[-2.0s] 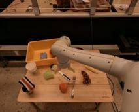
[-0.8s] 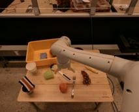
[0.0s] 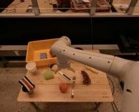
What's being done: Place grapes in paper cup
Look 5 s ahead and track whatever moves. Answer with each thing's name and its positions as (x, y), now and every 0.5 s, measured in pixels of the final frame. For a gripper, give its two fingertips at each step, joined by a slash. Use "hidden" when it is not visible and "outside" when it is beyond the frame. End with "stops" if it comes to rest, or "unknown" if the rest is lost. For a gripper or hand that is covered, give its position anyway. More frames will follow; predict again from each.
bunch of dark red grapes: (86, 78) (86, 78) (86, 78) (86, 78) (86, 78) (86, 78) (86, 78) (86, 78) (86, 78) (86, 78) (84, 75)
robot's right gripper: (73, 72)/(57, 73) (77, 71)/(61, 72) (85, 70)/(70, 71) (89, 70)/(75, 70) (92, 69)/(78, 70) (93, 70)/(80, 71) (90, 72)/(82, 72) (89, 74)/(82, 74) (91, 75)/(81, 76) (90, 76)/(80, 77) (86, 77)/(83, 77)

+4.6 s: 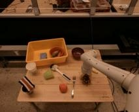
bunch of dark red grapes: (86, 78) (83, 74) (81, 70) (78, 67) (69, 62) (59, 57) (55, 55) (55, 55) (41, 52) (34, 53) (29, 54)
robot's right gripper: (89, 77)/(80, 77) (86, 77)/(84, 77) (86, 74)/(84, 74) (80, 64)/(78, 64) (66, 58)/(64, 58) (57, 53)/(55, 54) (56, 52)/(54, 53) (55, 52)/(53, 53) (42, 48)/(40, 49) (25, 47)/(24, 48) (19, 50)/(17, 52)

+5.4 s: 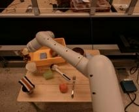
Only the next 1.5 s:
bunch of dark red grapes: (25, 56) (27, 58) (28, 59) (28, 60)
robot's right gripper: (26, 52)/(25, 54) (28, 55)/(27, 56) (29, 56)/(28, 57) (28, 56)/(26, 58)

